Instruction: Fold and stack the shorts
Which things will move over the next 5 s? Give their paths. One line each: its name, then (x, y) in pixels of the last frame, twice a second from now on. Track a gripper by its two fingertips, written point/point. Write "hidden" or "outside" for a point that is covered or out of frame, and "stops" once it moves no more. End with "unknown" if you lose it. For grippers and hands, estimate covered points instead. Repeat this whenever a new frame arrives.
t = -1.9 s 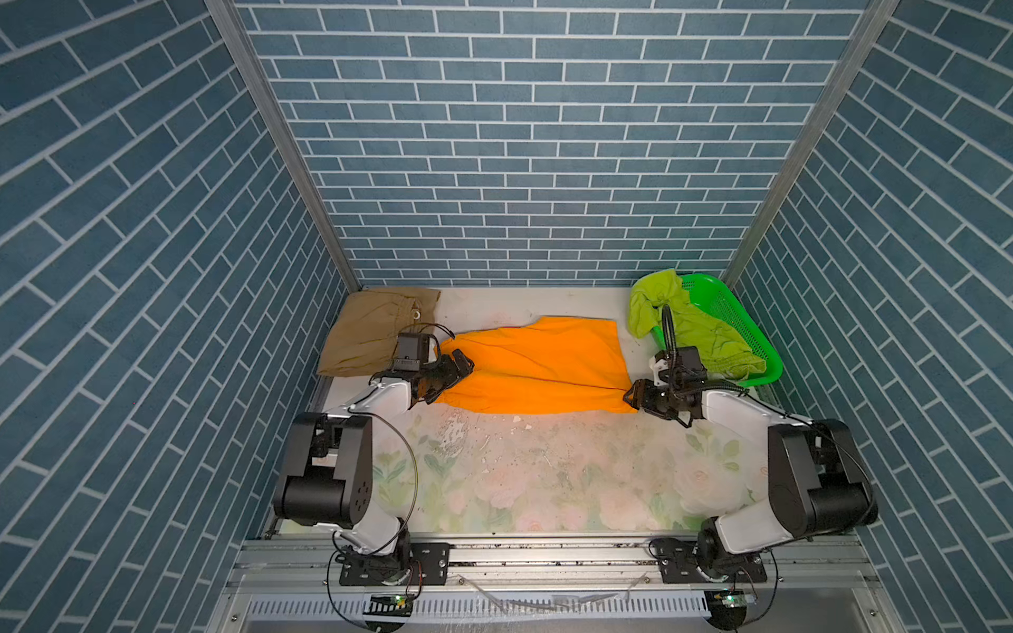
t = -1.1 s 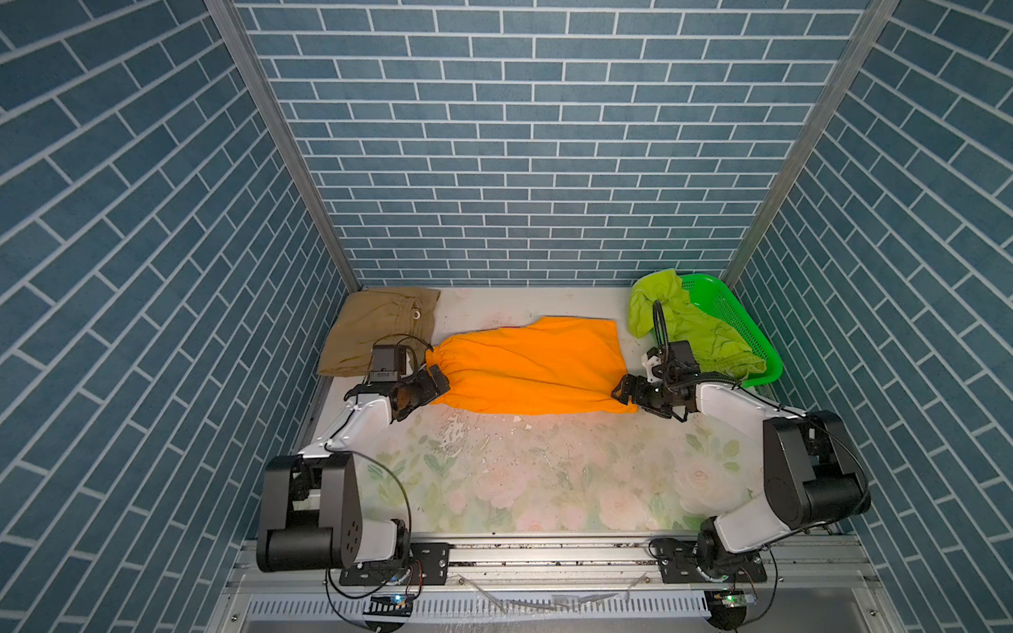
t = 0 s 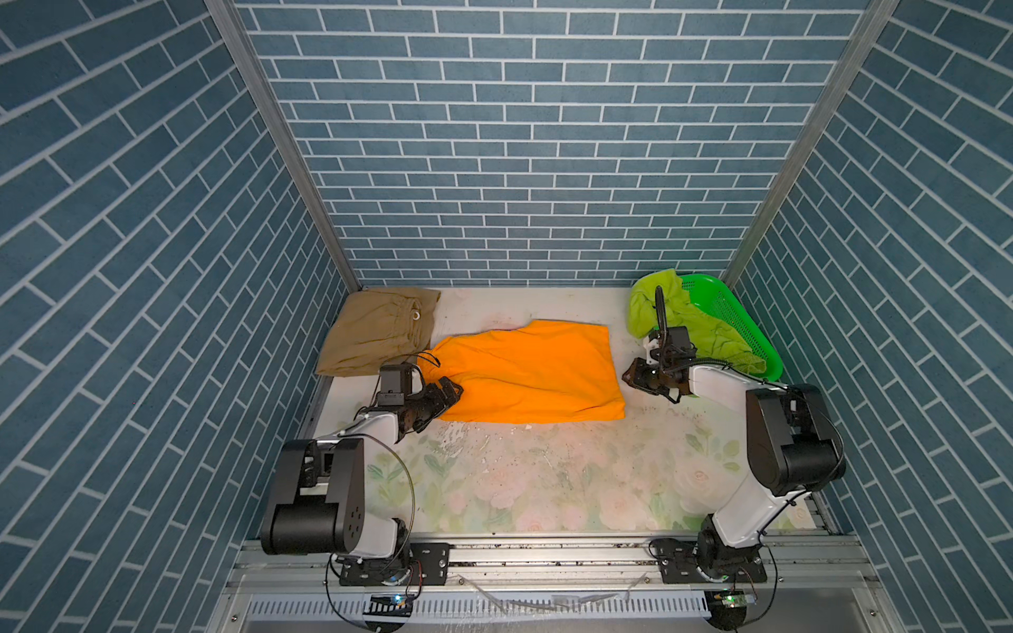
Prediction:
robot's left gripper: (436, 411)/(462, 390) (443, 395)/(472, 376) (442, 412)/(471, 393) (441, 412)/(469, 394) (442, 364)/(470, 346) (457, 364)/(484, 346) (457, 365)/(483, 347) (458, 365)/(484, 347) (458, 342)/(485, 326) (455, 359)/(479, 340) (461, 342)/(486, 325)
robot's right gripper: (622, 377)/(633, 381) (602, 330)/(622, 338) (599, 328)/(599, 328) (596, 306)/(602, 310) (593, 322)/(619, 333) (603, 391)/(627, 398) (616, 399)/(617, 399) (618, 412)/(628, 414) (574, 349)/(600, 357) (544, 341)/(561, 350) (547, 320)/(566, 328)

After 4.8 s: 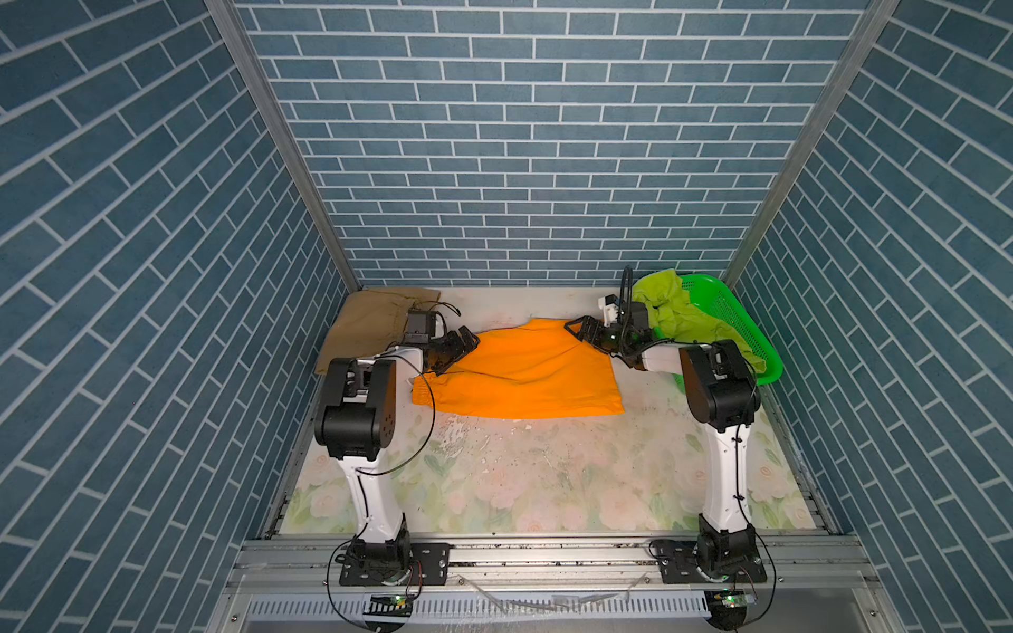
orange shorts: (526, 372) (526, 372) (526, 372) (526, 372) (526, 372) (527, 371) (533, 369) (539, 370) (549, 368) stops
robot's left gripper: (455, 358)/(479, 340) (471, 364)/(495, 346) (461, 390)/(483, 371) (437, 357)/(468, 342) (406, 381)/(438, 366) (419, 383)/(446, 372) (442, 374)/(449, 372) (451, 368)/(455, 368) (469, 348)/(473, 349) stops
robot's right gripper: (563, 326)/(581, 336) (504, 317)/(521, 325) (502, 315)/(519, 325) (522, 309)/(543, 318) (548, 347)/(574, 351) (551, 360)/(576, 365) (554, 362)/(580, 367) (555, 358)/(581, 363) (552, 357)/(577, 368) (512, 391)/(535, 401) (514, 387)/(538, 397)

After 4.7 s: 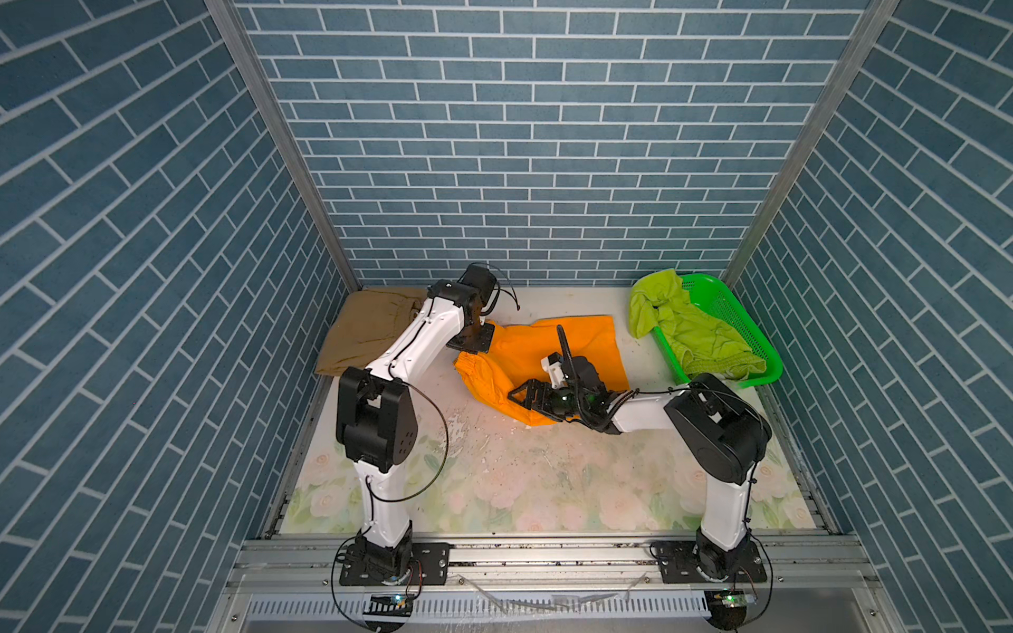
robot's left gripper: (470, 348)/(474, 349) (468, 338)/(473, 340) (461, 317)/(465, 319) (509, 330)/(513, 332) (548, 336)/(553, 336) (552, 311)/(586, 308) (502, 342)/(533, 333) (520, 351)/(547, 339) (533, 373)/(558, 359) (513, 329)/(546, 326) (506, 363)/(534, 358)
robot's right gripper: (508, 397)/(530, 407) (550, 344)/(574, 354) (582, 371)/(610, 383) (580, 381)/(607, 393) (581, 381)/(605, 393) (593, 373)/(619, 385) (562, 370)/(593, 373) (578, 370)/(580, 370) (587, 374)/(597, 375) (585, 357)/(618, 359) (593, 370)/(626, 373)

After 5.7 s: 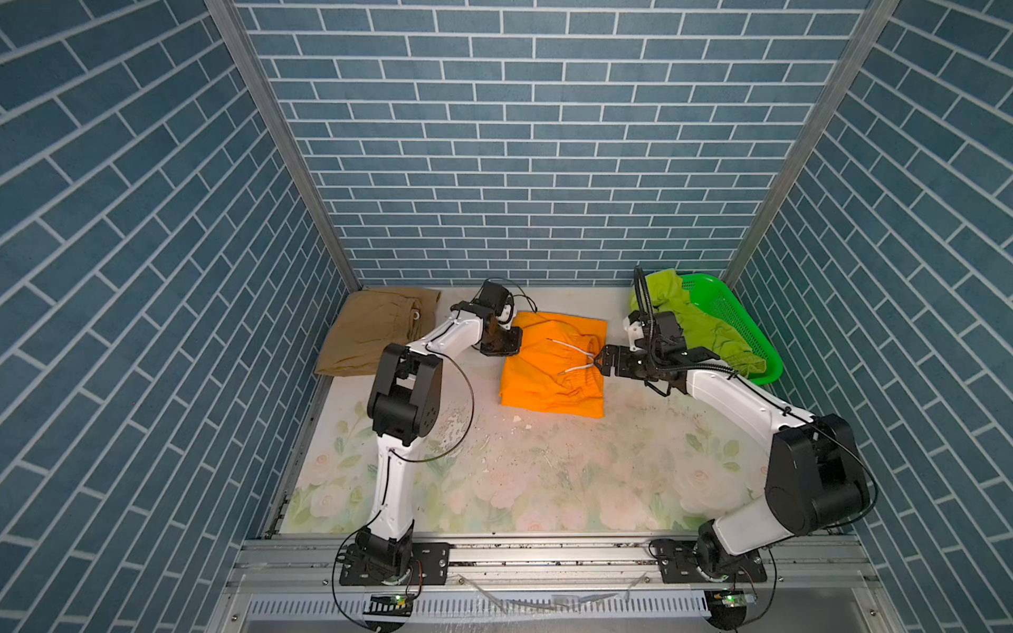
orange shorts: (554, 364) (488, 345) (421, 326) (404, 322) (388, 320) (383, 327) stops
lime green shorts: (692, 328) (692, 328) (692, 328) (692, 328) (692, 328) (692, 328) (692, 328) (692, 328) (671, 320) (622, 299) (549, 341)
robot's left gripper: (516, 351)/(517, 351) (450, 316)/(451, 316) (395, 296)/(396, 297) (386, 280)/(387, 281) (356, 282)/(357, 282) (334, 301)/(362, 309) (425, 239)/(461, 259) (569, 298)/(594, 328) (570, 309)/(597, 338) (509, 277)/(549, 293) (429, 322)/(473, 319)
robot's right gripper: (595, 362)/(628, 366) (564, 359)/(595, 361) (514, 359)/(543, 357) (508, 354)/(536, 352) (504, 355)/(533, 353) (510, 370)/(540, 369) (633, 304)/(667, 315) (678, 343)/(704, 361) (678, 344)/(680, 345) (626, 232)/(627, 232) (526, 325)/(552, 329)

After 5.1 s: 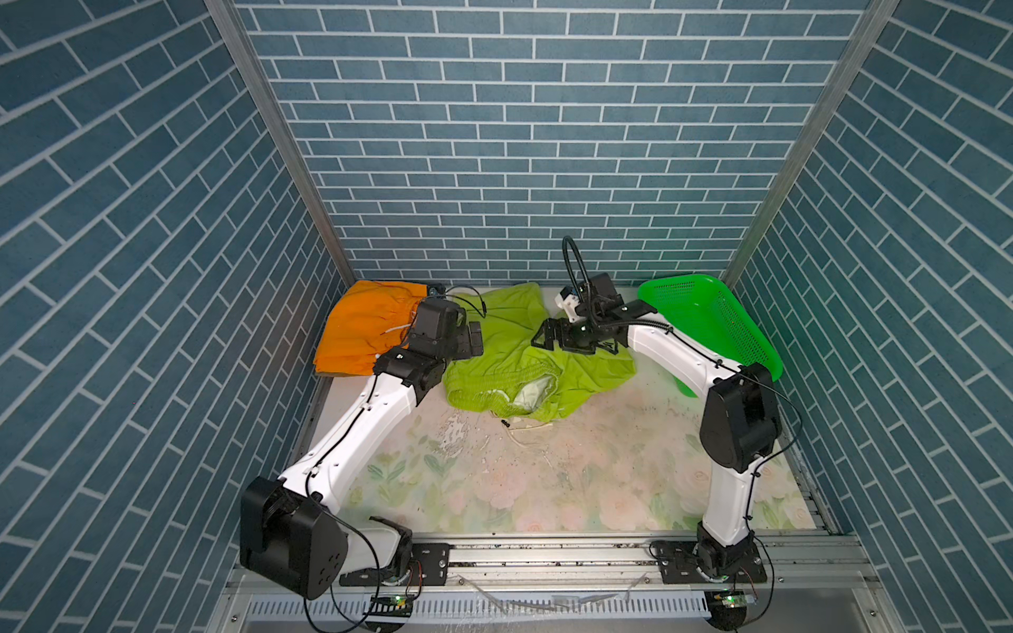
robot's left gripper: (432, 334)/(475, 330) (504, 353)/(542, 357) (557, 354)/(585, 381) (551, 377)/(559, 389) (532, 376)/(534, 378) (518, 383)/(523, 389) (511, 380)/(513, 382) (454, 336)/(457, 337) (452, 378)/(476, 378) (497, 408)/(536, 420) (485, 431)/(515, 458)
robot's right gripper: (533, 342)/(562, 346) (586, 383)/(616, 392) (626, 376)/(654, 391) (627, 376)/(654, 393) (604, 357)/(638, 361) (585, 369)/(612, 365) (608, 364)/(609, 364) (658, 319)/(660, 319) (649, 368)/(650, 369) stops

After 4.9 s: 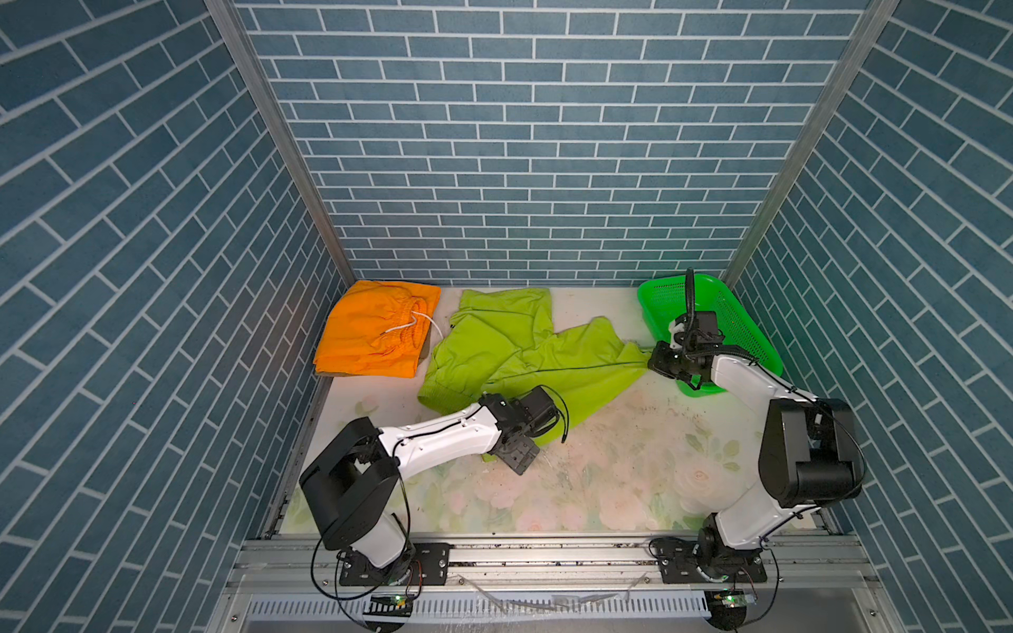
lime green shorts: (526, 369) (526, 369) (523, 363) (537, 302) (557, 311) (568, 330) (537, 316) (521, 298) (556, 284) (533, 356) (521, 348)
robot's left gripper: (490, 432)/(520, 458) (488, 448)/(507, 465) (495, 441)/(497, 442) (438, 285)/(441, 286) (403, 225)/(407, 227) (434, 280)/(437, 281) (431, 294)/(434, 295) (392, 233)/(396, 234) (371, 201)/(377, 202) (432, 269)/(435, 270) (432, 296)/(434, 297)
robot's right gripper: (650, 363)/(651, 363) (651, 361)/(653, 362) (653, 354)/(654, 355) (669, 252)/(670, 253) (780, 179)/(781, 179) (648, 230)/(649, 231) (620, 249)/(621, 250) (656, 204)/(657, 205) (728, 183)/(729, 183) (629, 255)/(630, 255) (616, 263)/(617, 263)

